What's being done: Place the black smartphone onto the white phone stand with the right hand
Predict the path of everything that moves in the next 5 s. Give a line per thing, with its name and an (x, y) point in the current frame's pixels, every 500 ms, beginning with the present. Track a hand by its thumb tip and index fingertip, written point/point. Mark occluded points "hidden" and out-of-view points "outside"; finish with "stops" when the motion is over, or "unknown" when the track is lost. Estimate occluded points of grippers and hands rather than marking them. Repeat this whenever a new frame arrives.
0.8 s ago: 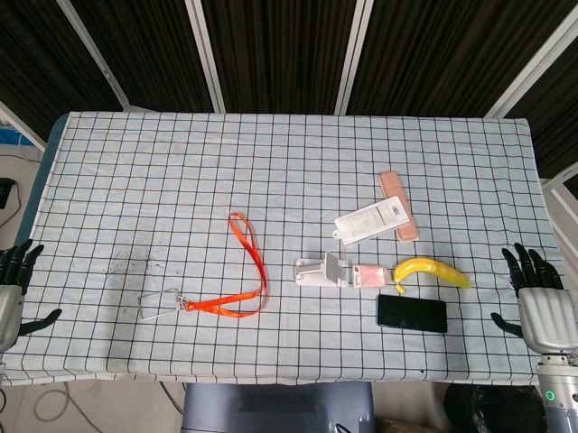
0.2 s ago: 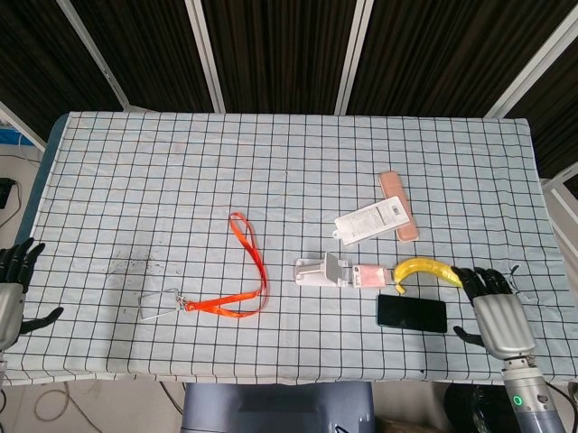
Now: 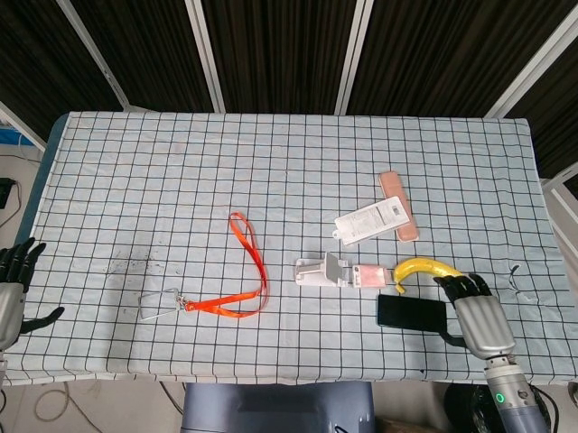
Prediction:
black smartphone: (412, 313) (412, 313) (412, 313) (412, 313) (412, 314) (412, 315) (412, 315) (404, 303) (389, 281) (352, 262) (337, 256)
right robot hand: (440, 330)/(434, 279) (420, 335)/(415, 286) (408, 336)/(403, 290) (404, 333)/(401, 291) (402, 332)/(398, 292) (400, 331)/(397, 293) (401, 331)/(399, 295) (394, 321)/(397, 283) (381, 299)/(386, 261) (354, 281)/(354, 245) (338, 272)/(339, 237)

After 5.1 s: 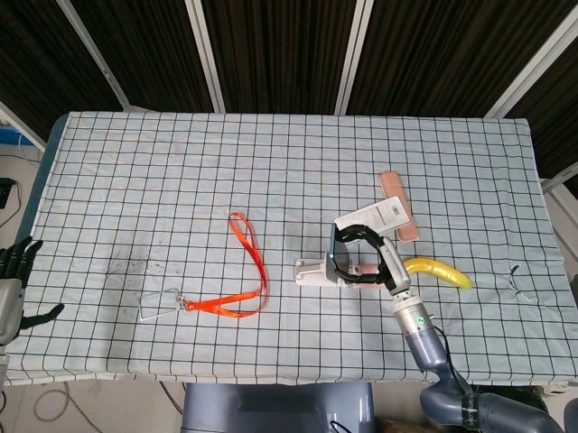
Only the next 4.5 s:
right robot hand: (336, 271)/(337, 236) (331, 270)/(332, 236) (334, 270)/(335, 238) (337, 273)/(338, 241) (333, 273)/(336, 243) (332, 274)/(335, 243) (331, 276)/(335, 244) (335, 282)/(343, 235) (345, 290)/(359, 243) (363, 295)/(375, 234)

